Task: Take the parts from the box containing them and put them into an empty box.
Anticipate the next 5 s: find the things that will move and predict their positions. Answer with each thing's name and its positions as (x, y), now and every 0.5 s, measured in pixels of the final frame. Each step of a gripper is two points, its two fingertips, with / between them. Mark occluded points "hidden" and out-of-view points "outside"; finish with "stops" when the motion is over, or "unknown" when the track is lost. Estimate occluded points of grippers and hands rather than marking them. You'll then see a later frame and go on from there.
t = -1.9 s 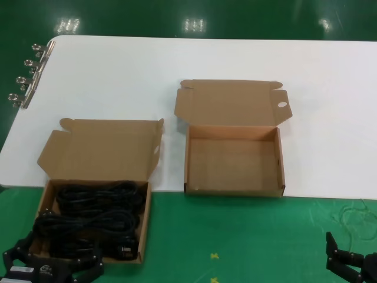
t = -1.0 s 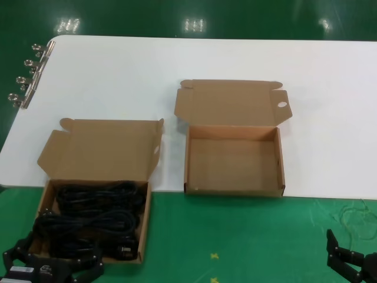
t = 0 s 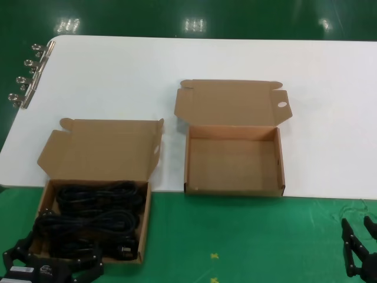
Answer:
coiled black power cable: (86, 223) (86, 223) (86, 223) (86, 223) (86, 223) (86, 223) (86, 223) (86, 223) (86, 222) (84, 216) (83, 213)
robot's left gripper: (37, 235)/(100, 242) (37, 235)/(100, 242) (40, 234)/(103, 244) (47, 212)/(107, 242) (86, 190)/(109, 243) (78, 188)/(84, 245) (81, 181)/(86, 235) (84, 179)/(91, 231) (87, 186)/(92, 229) (87, 199)/(90, 222) (89, 208)/(90, 218)
robot's right gripper: (341, 238)/(368, 236) (350, 235)/(357, 235) (349, 235)/(358, 235) (342, 237)/(367, 236) (334, 241)/outside (328, 246)/outside stops

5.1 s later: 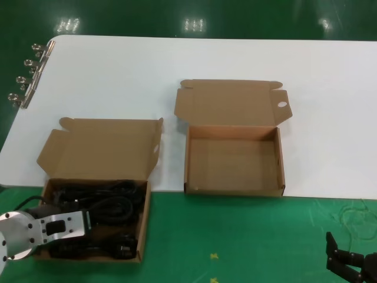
coiled black power cable: (83, 213) (90, 198) (150, 175) (214, 149) (230, 138) (227, 138) (221, 150) (251, 164) (259, 167) stops
robot's left gripper: (88, 208)/(89, 217) (93, 197)/(94, 205) (159, 173)/(161, 181) (225, 143)/(226, 151) (236, 131)/(237, 139) (233, 131)/(235, 144) (224, 128)/(229, 155) (212, 117)/(221, 158) (200, 112)/(218, 158) (188, 129)/(215, 173) (164, 157)/(204, 194)

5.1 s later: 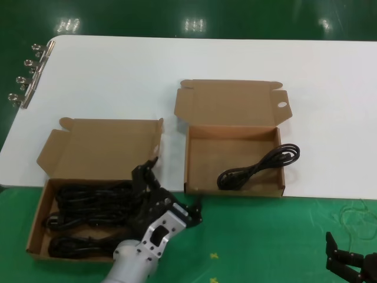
robot's left gripper: (159, 162)/(201, 197) (128, 189)/(178, 214) (90, 213)/(147, 228) (46, 233)/(109, 239) (44, 234)/(107, 240) (41, 235)/(104, 241) (38, 237)/(102, 241) (35, 238)/(99, 242) (32, 239)/(96, 243) stops

